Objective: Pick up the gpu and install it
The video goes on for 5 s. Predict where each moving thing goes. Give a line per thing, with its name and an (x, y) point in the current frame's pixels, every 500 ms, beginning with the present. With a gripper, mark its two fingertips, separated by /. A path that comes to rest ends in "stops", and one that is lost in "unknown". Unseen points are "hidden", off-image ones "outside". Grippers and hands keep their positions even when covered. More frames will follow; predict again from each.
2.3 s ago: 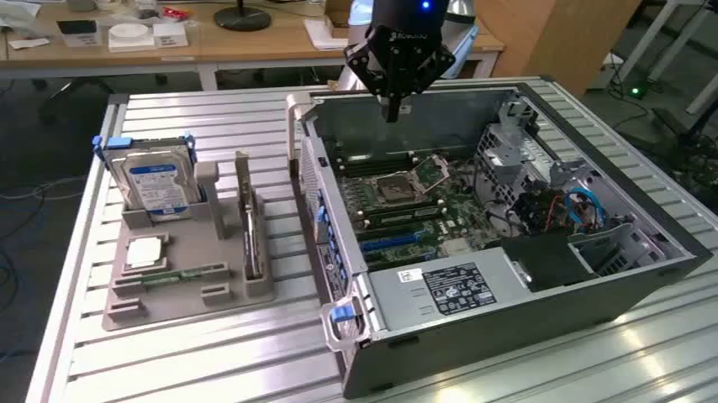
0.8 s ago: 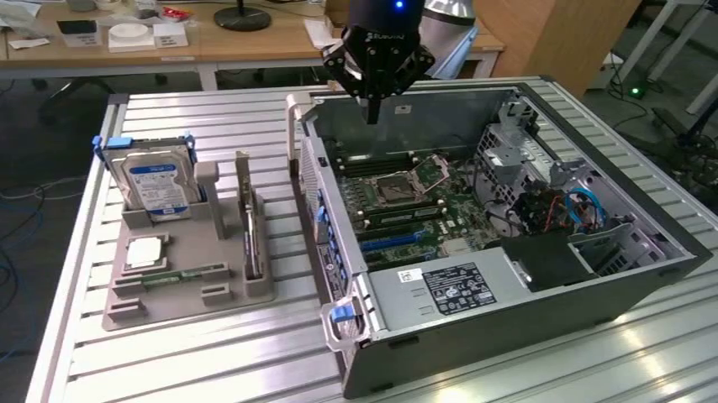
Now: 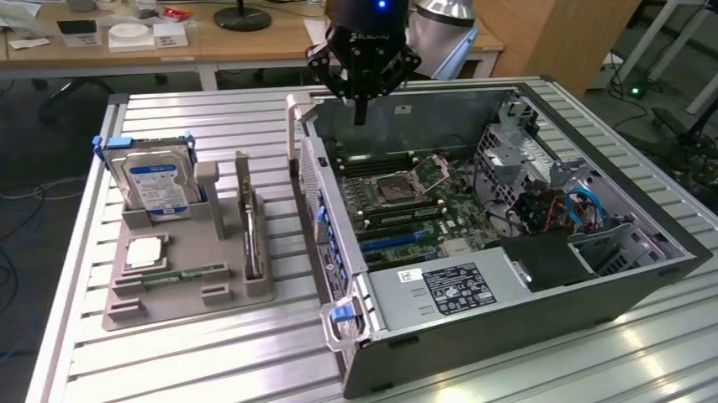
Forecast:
gripper: (358, 121)/(357, 121) (351, 122)/(351, 122) (345, 122)/(345, 122) (339, 123)/(339, 123) (333, 123)/(333, 123) (327, 124)/(326, 124) (321, 124)/(320, 124) (313, 125)/(313, 125) (308, 125)/(307, 125) (302, 126)/(301, 126) (294, 127)/(293, 127)

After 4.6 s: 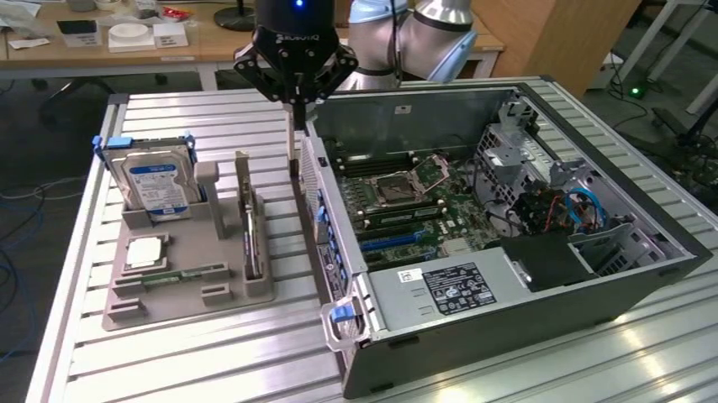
gripper: (300, 126)/(299, 126) (292, 127)/(292, 127) (285, 127)/(285, 127) (278, 128)/(278, 128) (268, 129)/(268, 129) (258, 130)/(257, 130) (248, 131)/(248, 131) (238, 132)/(238, 132) stops

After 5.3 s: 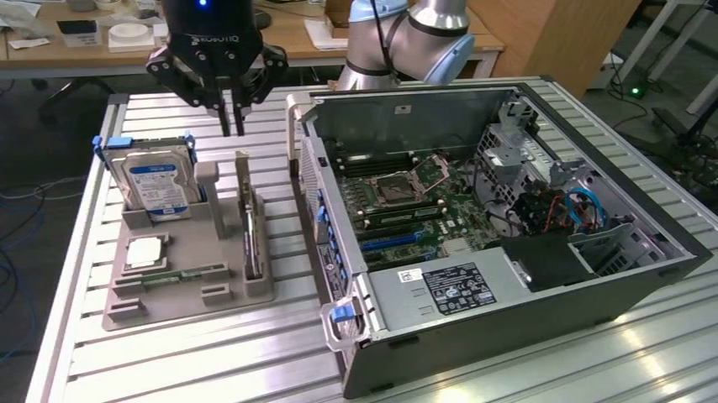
gripper: (236, 132)/(233, 132) (244, 131)/(224, 133) (254, 130)/(214, 133) (253, 133)/(213, 136) (253, 139)/(213, 142) (254, 146)/(215, 150) (260, 151)/(210, 156) (261, 158)/(211, 163) (262, 166)/(212, 172) (262, 173)/(214, 179) (263, 178)/(215, 184)

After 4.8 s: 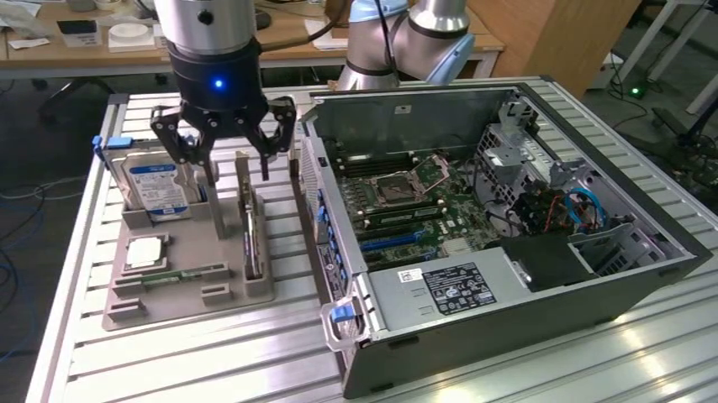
gripper: (263, 176)/(214, 182) (264, 181)/(216, 187) (264, 186)/(217, 192) (264, 191)/(218, 196) (265, 195)/(219, 201) (265, 198)/(220, 204) (266, 203)/(221, 209) (266, 207)/(222, 213) (267, 211)/(223, 217) stops

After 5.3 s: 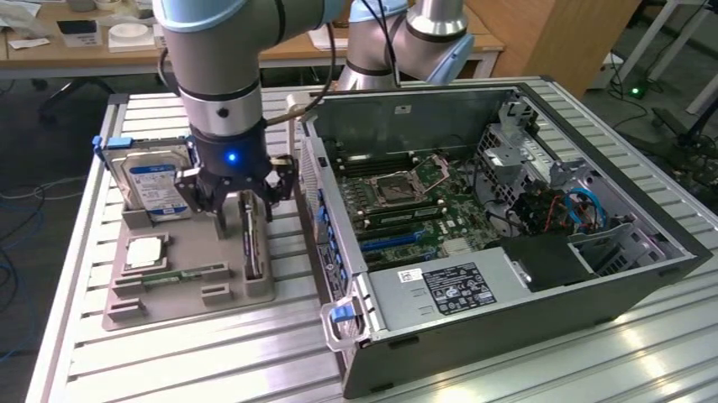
gripper: (267, 218)/(226, 224) (268, 223)/(227, 229) (269, 227)/(228, 232) (269, 232)/(229, 235) (270, 235)/(229, 238) (270, 235)/(229, 238) (270, 237)/(230, 240) (270, 237)/(230, 241) (264, 239)/(237, 242) stops

